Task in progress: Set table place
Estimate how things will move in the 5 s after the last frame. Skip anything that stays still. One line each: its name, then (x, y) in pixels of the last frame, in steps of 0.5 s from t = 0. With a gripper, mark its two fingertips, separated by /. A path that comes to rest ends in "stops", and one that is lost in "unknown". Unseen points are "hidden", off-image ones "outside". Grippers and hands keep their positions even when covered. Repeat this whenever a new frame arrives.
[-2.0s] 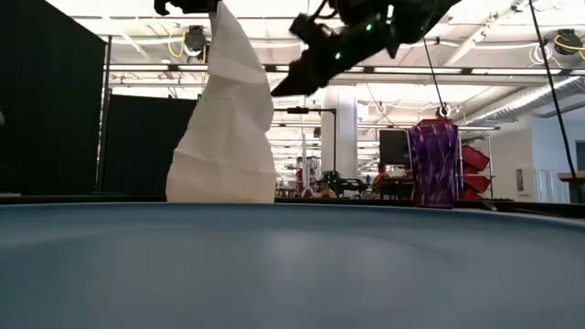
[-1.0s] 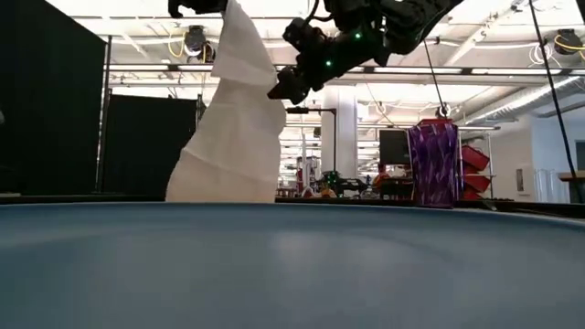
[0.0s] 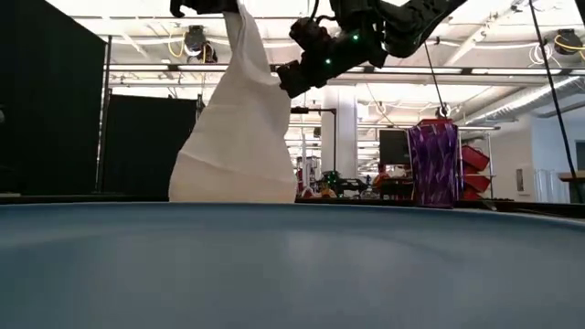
white cloth napkin: (239, 133) (257, 130) (257, 131) (257, 140) (250, 152) (258, 163) (261, 169) (254, 169) (248, 170) (243, 173) (240, 176)
left gripper: (239, 13)/(239, 6) (237, 27)/(236, 21) (232, 37)/(229, 31) (218, 54)/(218, 48) (211, 76)/(212, 70) (227, 98)/(228, 93) (235, 111)/(237, 106) (235, 110)/(236, 105) (233, 111)/(235, 106) (227, 121)/(229, 116) (223, 129)/(225, 123)
right gripper: (280, 87)/(291, 98) (291, 80)/(296, 82) (289, 70)/(292, 69) (294, 90)/(297, 89) (284, 118)/(287, 116) (288, 128)/(290, 126) (290, 138)/(292, 135) (289, 147)/(291, 144) (288, 156)/(291, 154) (288, 167)/(291, 164) (289, 175)/(292, 172)

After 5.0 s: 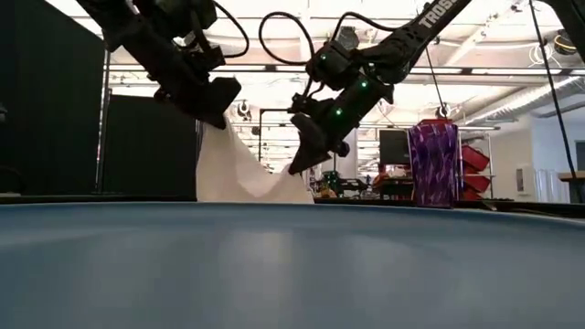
right gripper: (289, 175)/(292, 172) (297, 177)/(300, 175) (295, 175)/(298, 174) (294, 171)/(300, 174) (245, 185)/(250, 184) (237, 199)/(241, 199) (241, 201)/(245, 201) (238, 207)/(244, 207) (245, 206)/(250, 206) (267, 203)/(272, 203) (284, 187)/(288, 186)

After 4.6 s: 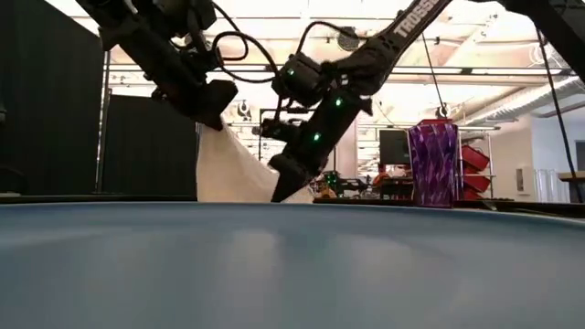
white cloth napkin: (239, 175) (241, 177) (243, 179) (245, 181) (243, 182) (243, 183) (243, 183) (244, 182) (245, 182) (246, 182) (253, 180)
left gripper: (220, 131)/(222, 125) (225, 139)/(226, 134) (230, 148)/(231, 142) (235, 156)/(235, 151) (234, 156)/(235, 151) (234, 156)/(235, 151) (235, 156)/(235, 151) (237, 156)/(237, 151) (239, 156)/(239, 151) stops
right gripper: (271, 203)/(276, 202) (287, 183)/(291, 182) (302, 163)/(305, 162) (317, 143)/(320, 142) (300, 167)/(305, 168) (288, 185)/(296, 190) (277, 190)/(294, 197) (270, 205)/(291, 207) (282, 206)/(294, 206) (288, 206)/(294, 206) (303, 190)/(307, 189)

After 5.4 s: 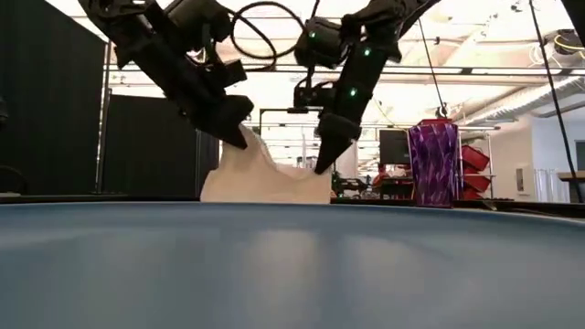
white cloth napkin: (261, 177) (271, 172) (275, 169) (276, 173) (275, 178) (271, 183) (269, 189) (267, 189) (265, 190) (264, 192) (264, 194)
left gripper: (245, 149)/(245, 143) (247, 147)/(248, 142) (244, 150)/(246, 145) (246, 158)/(248, 154) (247, 165)/(249, 160) (245, 170)/(247, 166) (241, 186)/(243, 182) (239, 185)/(241, 181) (239, 185)/(241, 181) (240, 184)/(233, 180) (230, 180)/(208, 173)
right gripper: (316, 175)/(320, 172) (332, 165)/(336, 162) (342, 160)/(347, 158) (340, 160)/(344, 158) (328, 164)/(331, 162) (313, 173)/(316, 171) (305, 185)/(309, 183) (304, 184)/(308, 183) (303, 183)/(310, 182) (310, 183)/(320, 181) (327, 186)/(338, 186)

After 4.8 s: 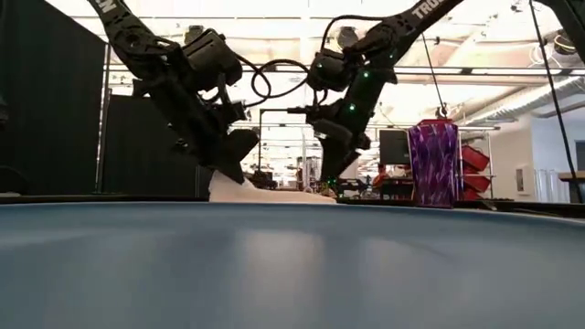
white cloth napkin: (264, 194) (263, 195) (262, 195) (256, 195) (249, 195) stops
left gripper: (242, 184)/(223, 178) (220, 171)/(197, 165) (227, 157)/(209, 154) (225, 165)/(208, 161) (224, 154)/(209, 151) (225, 147)/(212, 144) (228, 152)/(217, 150) (217, 180)/(210, 176) (216, 194)/(211, 191) (224, 191)/(219, 188) (226, 191)/(221, 188)
right gripper: (321, 184)/(334, 180) (332, 191)/(342, 192) (329, 200)/(339, 198) (322, 202)/(334, 202) (303, 182)/(311, 181) (283, 163)/(287, 163) (261, 148)/(266, 148) (274, 159)/(278, 159) (286, 174)/(290, 175) (293, 181)/(297, 180) (301, 190)/(306, 188)

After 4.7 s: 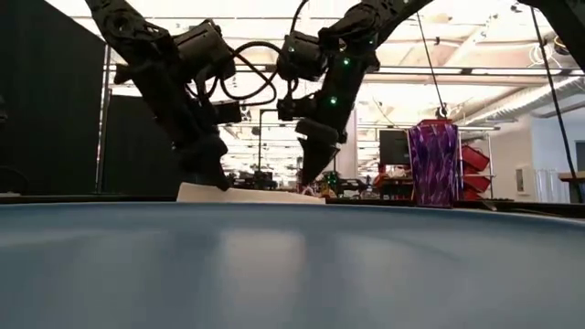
white cloth napkin: (245, 195) (245, 194) (246, 194) (264, 194) (267, 191) (257, 195) (244, 199) (215, 199) (183, 196) (176, 196) (176, 196)
left gripper: (226, 191)/(221, 187) (226, 191)/(222, 188) (226, 192)/(222, 188) (219, 196)/(218, 191) (210, 199)/(209, 195) (211, 202)/(209, 198) (207, 206)/(204, 202) (176, 207)/(173, 204) (160, 203)/(140, 196) (198, 187)/(177, 180) (217, 185)/(194, 178)
right gripper: (302, 186)/(305, 185) (301, 193)/(306, 190) (301, 200)/(306, 195) (319, 197)/(324, 193) (294, 182)/(300, 179) (311, 186)/(316, 184) (341, 192)/(345, 190) (350, 193)/(353, 191) (346, 192)/(350, 191) (350, 192)/(353, 190) (356, 192)/(360, 190)

